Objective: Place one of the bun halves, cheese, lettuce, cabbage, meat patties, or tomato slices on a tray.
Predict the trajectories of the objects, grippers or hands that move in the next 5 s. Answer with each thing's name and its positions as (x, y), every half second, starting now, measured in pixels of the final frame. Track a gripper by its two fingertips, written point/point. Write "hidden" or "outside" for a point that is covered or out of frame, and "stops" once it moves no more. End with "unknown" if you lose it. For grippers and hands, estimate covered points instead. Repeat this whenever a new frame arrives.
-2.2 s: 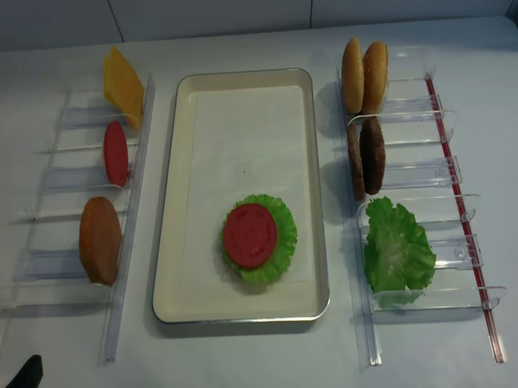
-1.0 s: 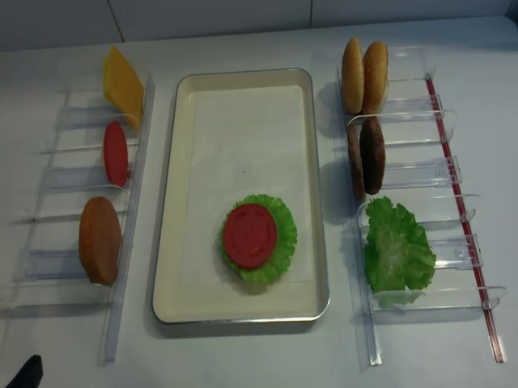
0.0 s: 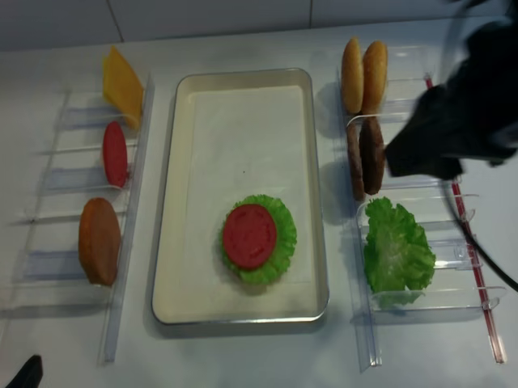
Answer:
brown meat patty: (355, 162) (355, 162) (355, 162) (355, 162) (355, 162) (355, 162) (355, 154) (338, 125) (320, 131) (300, 174) (281, 217)
right gripper: (386, 152)/(393, 173) (333, 147)/(362, 137) (336, 156)/(366, 148) (337, 150)/(365, 144) (337, 144)/(364, 139) (339, 154)/(363, 150) (343, 146)/(356, 143) (330, 112)/(341, 110) (313, 113)/(324, 113) (293, 151)/(303, 155) (272, 189)/(282, 198)

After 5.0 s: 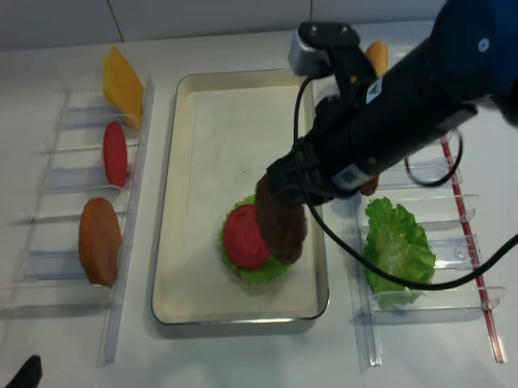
brown meat patty: (281, 217) (261, 217) (249, 224) (250, 228) (254, 230) (258, 232) (260, 234) stops
brown meat patty: (367, 156) (367, 156) (367, 156) (367, 156) (367, 156) (367, 156) (367, 156) (367, 156) (366, 156) (361, 160) (352, 165)
right gripper: (272, 189)/(282, 198) (266, 190)/(273, 198) (254, 199)/(262, 206) (257, 202)/(265, 210) (258, 201)/(271, 213) (251, 196)/(278, 216) (251, 192)/(285, 214) (255, 191)/(290, 208) (260, 181)/(297, 192) (289, 126)/(331, 125) (343, 88)/(384, 75)

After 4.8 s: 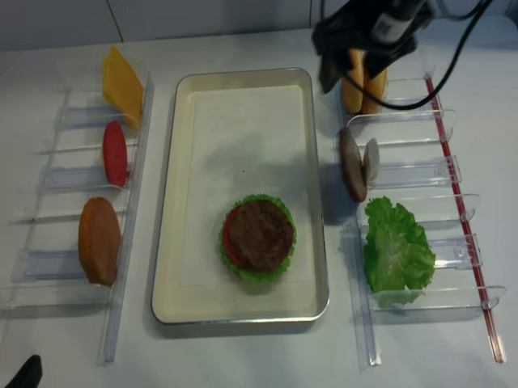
right gripper: (325, 90)/(370, 76) (381, 91)/(415, 78) outside outside outside outside outside outside outside outside outside

